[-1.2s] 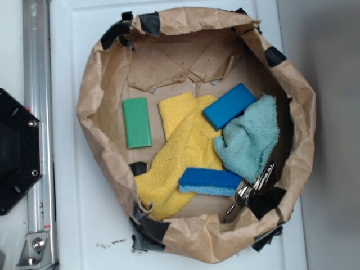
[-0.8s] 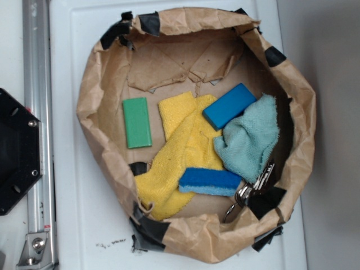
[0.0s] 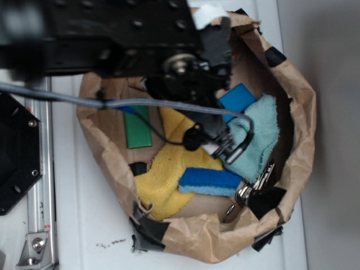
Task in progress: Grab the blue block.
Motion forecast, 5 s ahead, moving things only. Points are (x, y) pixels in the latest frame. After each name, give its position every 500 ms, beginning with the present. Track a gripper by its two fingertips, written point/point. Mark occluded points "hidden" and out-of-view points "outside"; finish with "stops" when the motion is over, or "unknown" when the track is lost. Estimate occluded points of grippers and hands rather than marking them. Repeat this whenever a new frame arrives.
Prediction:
blue block: (229, 106) hidden hidden hidden (244, 92) (244, 92) (244, 92) (244, 92) (244, 92) (242, 93) (241, 94)
teal cloth: (249, 139) (250, 140) (253, 145) (246, 142) (239, 139) (239, 139) (239, 139) (239, 139) (239, 140) (241, 142) (242, 144)
robot's right gripper: (172, 88)/(213, 127) (206, 98)/(243, 131) (221, 96)/(252, 133) (205, 95)/(223, 122) (165, 96)/(171, 113) (158, 81)/(162, 102) (191, 86)/(201, 131) (186, 68)/(226, 106) (183, 58)/(228, 87) (219, 65)/(262, 92) (223, 86)/(262, 113)

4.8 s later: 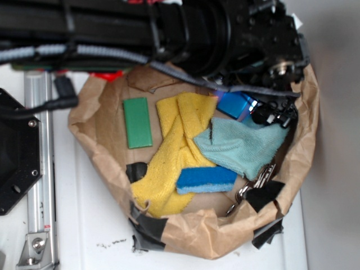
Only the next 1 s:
blue block: (241, 94) (232, 97) (188, 113)
teal cloth: (243, 144) (238, 145) (220, 147)
yellow cloth: (173, 155) (172, 157) (164, 168)
robot's right gripper: (224, 76)/(266, 103) (216, 99)/(245, 123) (182, 110)/(205, 137)

